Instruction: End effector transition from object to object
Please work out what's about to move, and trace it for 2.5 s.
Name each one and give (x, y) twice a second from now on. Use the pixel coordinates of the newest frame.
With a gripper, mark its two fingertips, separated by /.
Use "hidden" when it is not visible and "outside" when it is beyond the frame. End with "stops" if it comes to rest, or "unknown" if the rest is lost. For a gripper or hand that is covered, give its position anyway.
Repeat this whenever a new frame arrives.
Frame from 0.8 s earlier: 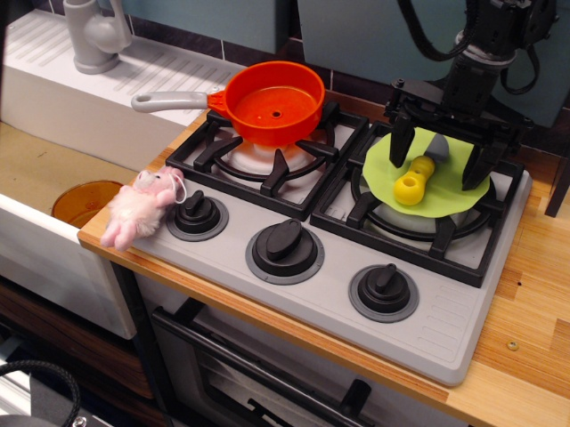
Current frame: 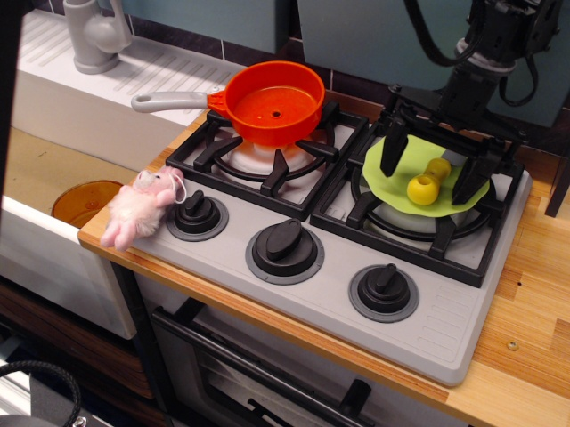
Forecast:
black robot gripper: (387, 174)/(458, 203) (374, 139)/(447, 172) (290, 110)/(361, 145) (198, 97)/(261, 133) (144, 105)/(202, 146) (123, 139)/(178, 176)

